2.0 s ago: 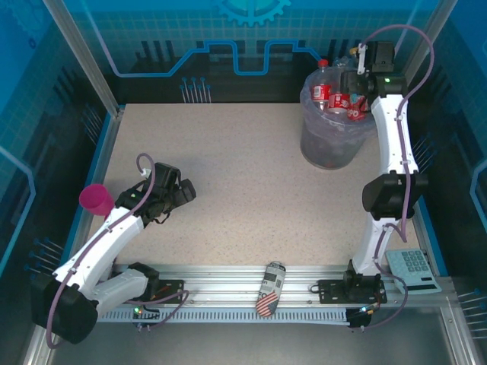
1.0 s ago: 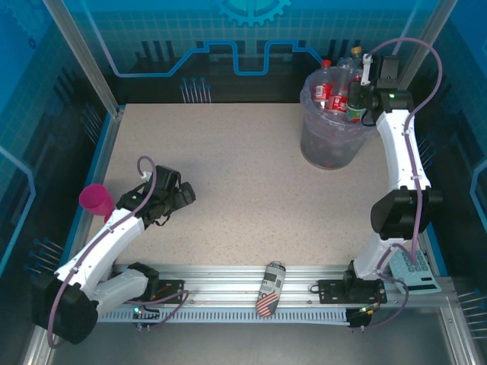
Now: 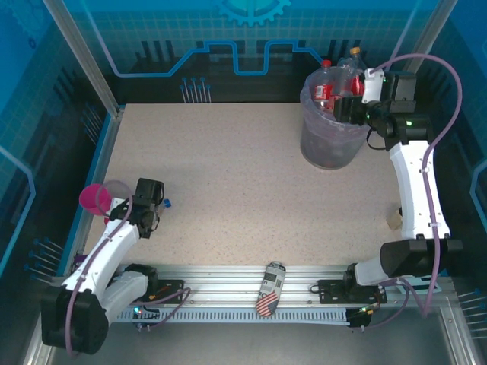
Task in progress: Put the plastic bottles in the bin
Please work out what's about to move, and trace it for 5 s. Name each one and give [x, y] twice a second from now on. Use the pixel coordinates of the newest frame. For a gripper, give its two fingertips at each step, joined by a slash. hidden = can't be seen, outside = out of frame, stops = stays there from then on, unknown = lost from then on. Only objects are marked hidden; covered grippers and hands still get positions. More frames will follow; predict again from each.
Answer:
clear bottle with blue cap: [152, 212] [156, 210] [160, 208] [168, 205] [194, 193] [214, 190] [229, 193] [238, 187] [242, 175] [251, 172] [253, 168]
robot's left gripper: [141, 226]/[148, 198] [144, 224]/[149, 201] [147, 219]/[149, 202] [164, 213]/[171, 199] [188, 201]/[201, 193] [208, 191]/[224, 191] [218, 191]/[241, 195] [224, 199]/[239, 202] [237, 183]/[249, 188] [247, 182]/[258, 188] [244, 177]/[262, 186]
robot's right gripper: [338, 106]/[362, 105] [334, 122]/[357, 121] [334, 125]/[355, 126] [332, 125]/[352, 126] [306, 143]/[326, 143] [260, 175]/[280, 174] [271, 172]/[290, 172] [273, 172]/[292, 172] [256, 172]/[274, 173] [246, 167]/[261, 170] [249, 161]/[258, 163]

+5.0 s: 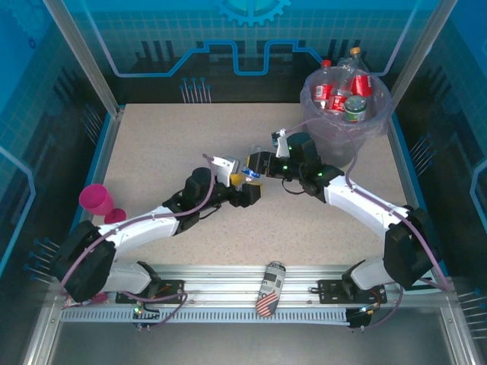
clear bottle with blue cap: [253, 168] [308, 92] [323, 82] [328, 89] [333, 96] hidden hidden hidden hidden hidden hidden
cola bottle with red cap: [323, 91] [323, 91] hidden hidden hidden [322, 106] stops
clear bottle with Coca-Cola label: [339, 94] [339, 94] hidden hidden hidden hidden [341, 82] stops
robot's left gripper: [244, 177]/[262, 186] [222, 185]/[245, 190] [214, 194]/[238, 196] [212, 194]/[236, 197] [212, 196]/[236, 198] [212, 198]/[236, 200] [213, 199]/[237, 200] [213, 198]/[237, 200] [205, 190]/[231, 192] [156, 178]/[184, 176] [152, 183]/[178, 182]
robot's right gripper: [249, 161]/[258, 163] [304, 84]/[317, 85] [325, 58]/[341, 55] [324, 83]/[338, 79] [315, 97]/[327, 92] [315, 96]/[336, 90] [346, 87]/[367, 84] [336, 105]/[351, 105] [340, 95]/[368, 94] [324, 165]/[355, 160] [320, 191]/[348, 188]

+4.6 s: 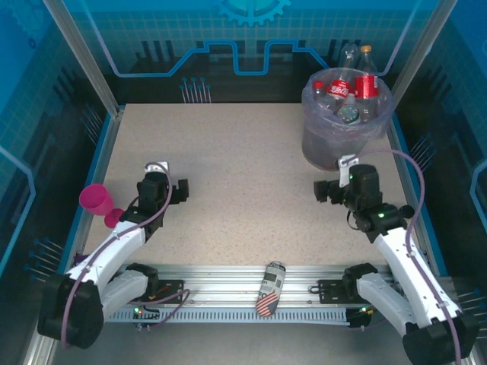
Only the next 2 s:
robot's left gripper: [152, 183]/[180, 181] [153, 180]/[180, 179] [159, 172]/[185, 172] [161, 168]/[186, 169] [161, 168]/[186, 169]
robot's right gripper: [321, 182]/[350, 177] [320, 188]/[349, 186] [317, 184]/[344, 181] [317, 172]/[344, 170] [317, 171]/[343, 169]

